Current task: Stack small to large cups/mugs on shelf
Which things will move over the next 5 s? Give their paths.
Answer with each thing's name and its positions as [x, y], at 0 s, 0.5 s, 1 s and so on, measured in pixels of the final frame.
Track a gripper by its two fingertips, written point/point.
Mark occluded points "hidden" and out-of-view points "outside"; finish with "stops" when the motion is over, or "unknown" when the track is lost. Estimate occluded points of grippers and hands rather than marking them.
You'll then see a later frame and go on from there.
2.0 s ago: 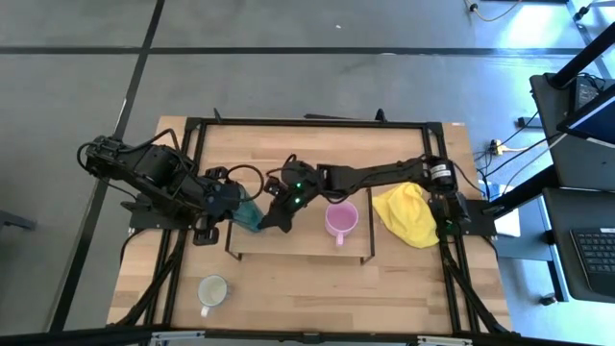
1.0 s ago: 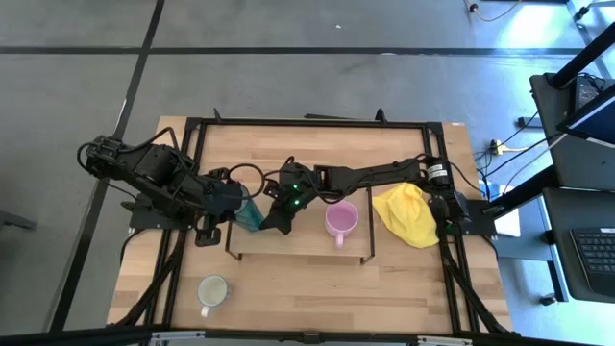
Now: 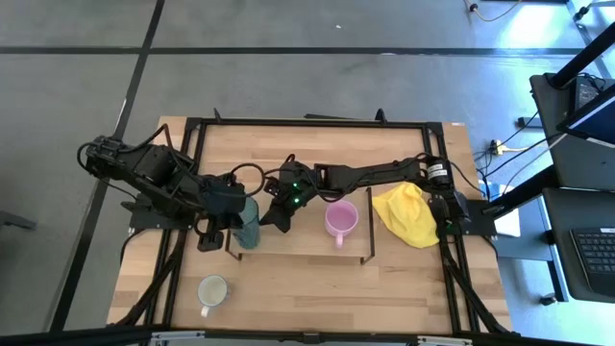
robot's left gripper: [242, 224]/[242, 228] [241, 226]/[240, 230] [236, 234]/[235, 237] [240, 232]/[240, 235] [215, 214]/[215, 216] [208, 256]/[208, 256] [225, 263]/[225, 263] [236, 262]/[236, 262] [242, 254]/[242, 254] [247, 243]/[247, 243] [250, 236]/[250, 236]
robot's right gripper: [259, 225]/[260, 224] [260, 225]/[260, 225] [265, 209]/[266, 208] [266, 197]/[266, 197] [251, 168]/[251, 168] [258, 152]/[258, 152] [260, 153]/[260, 153] [262, 142]/[262, 142] [265, 138]/[265, 138] stops

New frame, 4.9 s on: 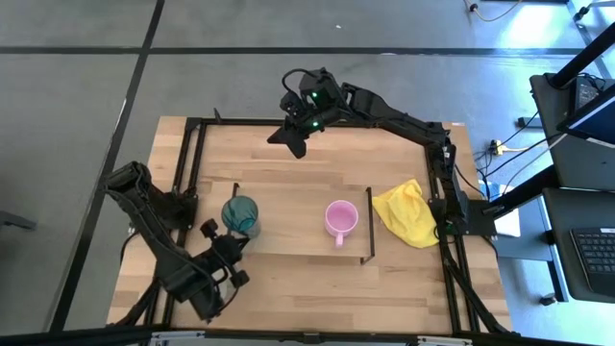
robot's left gripper: [249, 238]/[249, 239] [253, 231]/[253, 231] [244, 255]/[244, 255] [234, 254]/[234, 254] [228, 248]/[228, 248] [230, 242]/[230, 243] [229, 251]/[229, 251] [207, 277]/[207, 277] [201, 286]/[201, 287] [204, 282]/[204, 283] [193, 278]/[193, 278]
robot's right gripper: [268, 142]/[268, 142] [266, 146]/[266, 145] [267, 147]/[267, 147] [264, 159]/[265, 158] [261, 173]/[261, 173] [253, 194]/[253, 194] [250, 170]/[250, 169] [262, 153]/[262, 152] [299, 185]/[299, 185] [329, 226]/[328, 225] [333, 265]/[333, 264]

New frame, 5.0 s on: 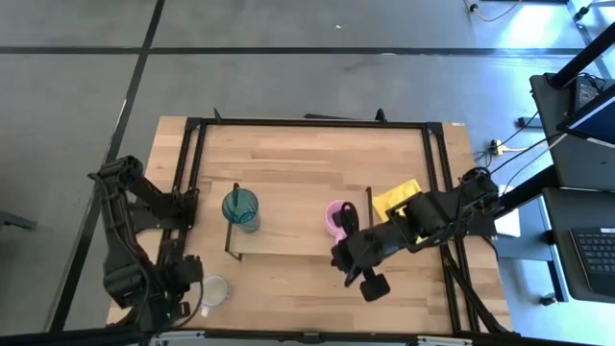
white mug: [213, 292] [213, 292] [213, 292] [216, 294] [226, 302] [226, 302] [226, 302] [226, 302] [233, 300] [247, 293] [256, 289]
robot's left gripper: [193, 278]/[193, 278] [185, 280]/[185, 280] [196, 278]/[196, 278] [208, 282]/[208, 282] [222, 286]/[222, 286] [202, 296]/[202, 296] [201, 294]/[201, 295] [205, 309]/[205, 309] [228, 311]/[228, 311] [247, 305]/[247, 305] [236, 296]/[236, 296]
robot's right gripper: [333, 265]/[333, 264] [326, 291]/[326, 290] [313, 313]/[313, 312] [313, 315]/[313, 314] [313, 319]/[313, 318] [286, 332]/[286, 331] [276, 326]/[276, 325] [278, 311]/[278, 310] stops

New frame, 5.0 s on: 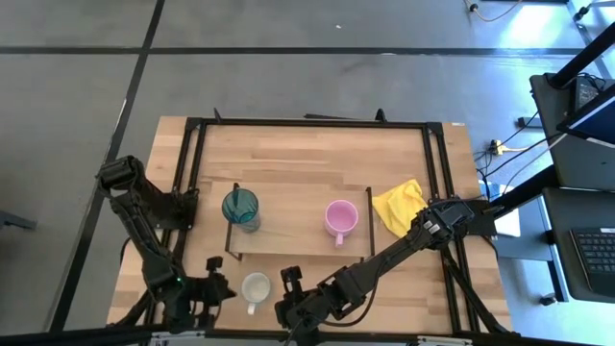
robot's left gripper: [236, 296]/[236, 296] [252, 284]/[252, 284] [245, 289]/[245, 289] [241, 271]/[241, 271] [239, 259]/[239, 259] [239, 255]/[239, 255] [228, 285]/[228, 285] [218, 308]/[218, 308] [228, 303]/[228, 303] [234, 297]/[234, 297] [236, 296]/[236, 296]
robot's right gripper: [278, 311]/[278, 310] [277, 307]/[277, 306] [280, 306]/[279, 305] [281, 305]/[280, 304] [279, 299]/[279, 298] [279, 298]/[279, 297] [274, 311]/[274, 310] [283, 306]/[277, 297] stops

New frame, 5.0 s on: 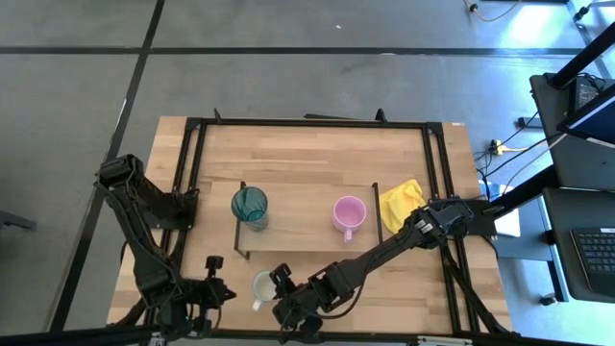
white mug: [266, 287] [266, 287] [267, 287] [270, 283] [275, 281] [278, 282] [281, 284] [291, 289] [298, 273] [301, 255] [303, 238]
robot's right gripper: [280, 309]/[274, 299] [277, 302]/[271, 292] [279, 302]/[274, 291] [280, 294]/[277, 286] [283, 292]/[282, 290] [285, 295]/[284, 293] [286, 298]/[285, 296] [300, 306]/[299, 304] [304, 289]/[303, 287] [310, 278]/[310, 276] [307, 252]/[307, 249]

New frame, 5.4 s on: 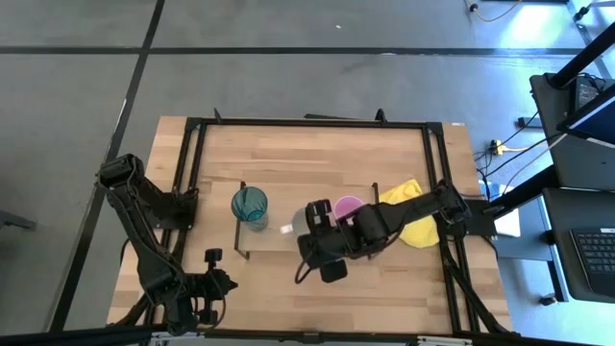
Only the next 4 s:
robot's left gripper: [237, 285]/[237, 286] [238, 285]/[238, 285] [239, 284]/[239, 284] [240, 283]/[240, 284] [240, 283]/[240, 283] [240, 283]/[240, 284] [242, 281]/[242, 283] [262, 267]/[262, 267] [264, 285]/[264, 285]
robot's right gripper: [310, 242]/[309, 239] [311, 239]/[311, 237] [312, 240]/[312, 238] [311, 234]/[310, 229] [310, 230]/[309, 225] [311, 230]/[310, 225] [305, 235]/[305, 229] [302, 247]/[303, 244] [302, 250]/[302, 250]

